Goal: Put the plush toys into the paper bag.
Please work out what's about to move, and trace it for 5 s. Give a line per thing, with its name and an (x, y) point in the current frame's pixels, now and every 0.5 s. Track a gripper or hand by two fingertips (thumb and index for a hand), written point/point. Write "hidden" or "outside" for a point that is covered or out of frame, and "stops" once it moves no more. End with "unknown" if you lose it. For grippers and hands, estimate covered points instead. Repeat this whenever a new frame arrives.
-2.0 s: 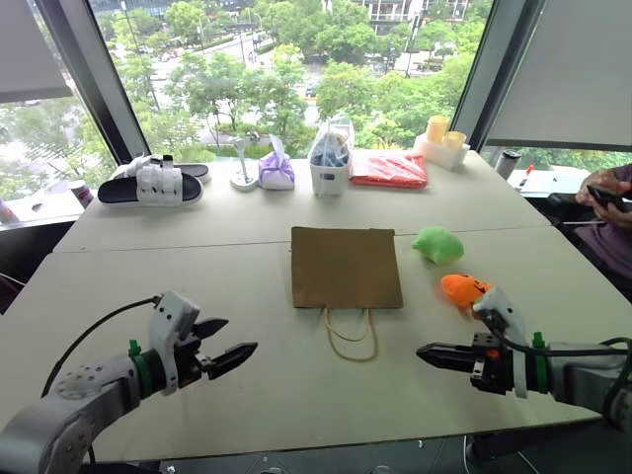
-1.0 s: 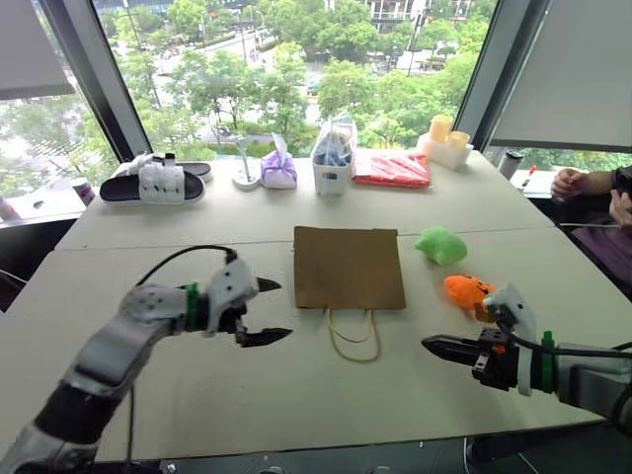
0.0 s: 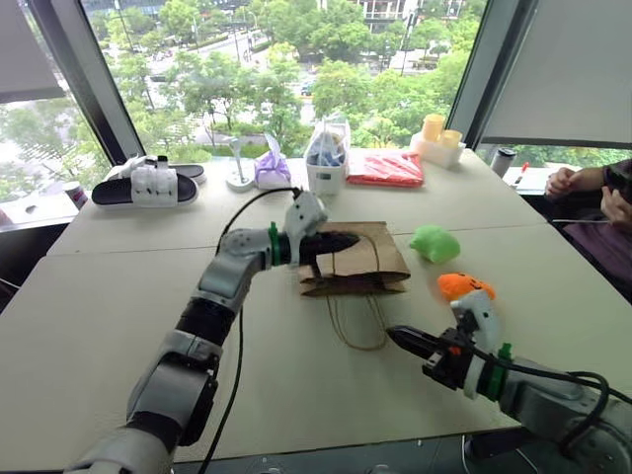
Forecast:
brown paper bag: (352, 260) (354, 257) (348, 267) (341, 266) (334, 265) (334, 267) (334, 267) (335, 265) stops
orange plush toy: (466, 292) (466, 292) (466, 292) (466, 292) (466, 292) (464, 282) (452, 274) (390, 264) (357, 258) (341, 264) (329, 269)
left gripper: (359, 239)/(357, 236) (371, 237)/(369, 234) (376, 213)/(374, 210) (374, 209)/(372, 206) (365, 210)/(363, 207) (367, 213)/(365, 210) (368, 212)/(366, 209) (373, 202)/(371, 199) (372, 197)/(370, 195) (365, 191)/(363, 189) (355, 186)/(354, 184)
right gripper: (386, 332)/(388, 329) (327, 262)/(330, 260) (333, 270)/(344, 264) (358, 268)/(379, 258) (389, 267)/(414, 255) (428, 275)/(451, 263) (440, 279)/(459, 267) (379, 274)/(390, 261) (369, 261)/(383, 246) (392, 252)/(415, 234) (417, 247)/(437, 227)
human hand on the left: (561, 176)/(548, 184) (561, 176)/(548, 184) (552, 174)/(540, 182) (553, 174)/(541, 182) (554, 175)/(542, 183) (550, 173)/(538, 181) (548, 173)/(542, 182) (548, 178)/(559, 191) (548, 182)/(557, 195) (550, 188)/(550, 198) (554, 194)/(546, 201)

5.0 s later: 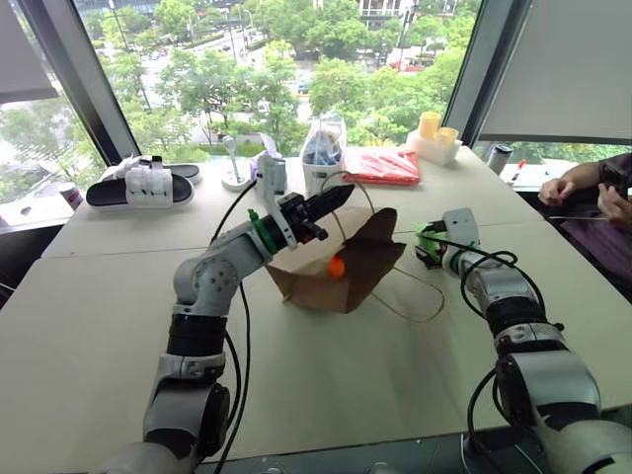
brown paper bag: (335, 261) (336, 262) (330, 255) (332, 256) (334, 255) (336, 255) (335, 253) (344, 243) (342, 259) stops
orange plush toy: (329, 269) (329, 269) (330, 260) (334, 260) (335, 259) (336, 259) (335, 257) (341, 257) (338, 276) stops
green plush toy: (434, 241) (437, 229) (372, 252) (361, 252) (361, 254) (361, 256) (360, 254) (359, 224) (351, 251) stops
left gripper: (355, 186)/(354, 184) (354, 189)/(352, 187) (353, 173)/(351, 171) (351, 171)/(349, 169) (346, 170)/(344, 168) (343, 168)/(341, 166) (341, 169)/(339, 167) (316, 141)/(314, 139) (331, 173)/(328, 172) (279, 243)/(265, 240) (316, 284)/(296, 258)
right gripper: (417, 247)/(437, 227) (426, 234)/(436, 222) (373, 263)/(378, 250) (385, 272)/(391, 262) (416, 287)/(421, 281) (433, 294)/(438, 292) (425, 287)/(428, 286) (443, 196)/(446, 194) (409, 206)/(412, 204) (383, 273)/(398, 271) (357, 274)/(360, 271)
human hand on the left: (554, 194)/(546, 201) (554, 193)/(545, 200) (548, 194)/(541, 200) (570, 195)/(567, 197) (595, 198)/(595, 192) (614, 200)/(618, 189) (580, 192)/(574, 190) (526, 158)/(522, 155) (515, 190)/(507, 188) (537, 211)/(530, 209) (574, 214)/(568, 217)
human hand on the right: (611, 189)/(600, 185) (611, 189)/(600, 184) (604, 188)/(592, 184) (603, 193)/(594, 192) (599, 200)/(592, 203) (595, 204)/(591, 211) outside outside outside outside outside

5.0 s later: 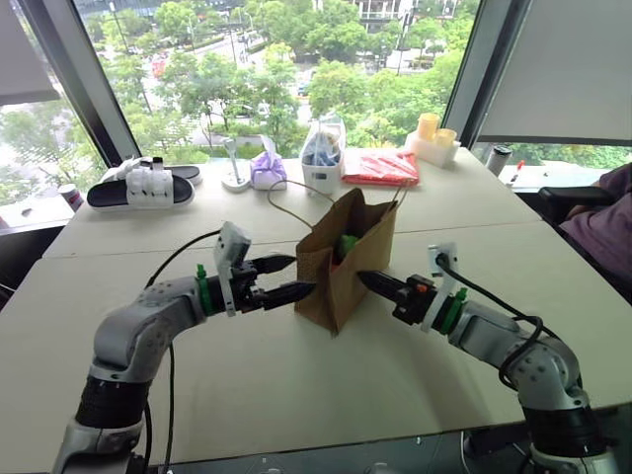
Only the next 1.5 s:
brown paper bag: (343, 259) (346, 262) (358, 265) (371, 268)
left gripper: (316, 284)/(296, 258) (351, 289)/(331, 260) (345, 278)/(332, 260) (339, 267)/(333, 260)
right gripper: (357, 274)/(360, 271) (336, 274)/(340, 271) (370, 288)/(374, 285) (404, 302)/(408, 300)
human hand on the left: (574, 214)/(568, 217) outside outside (600, 216)/(589, 221)

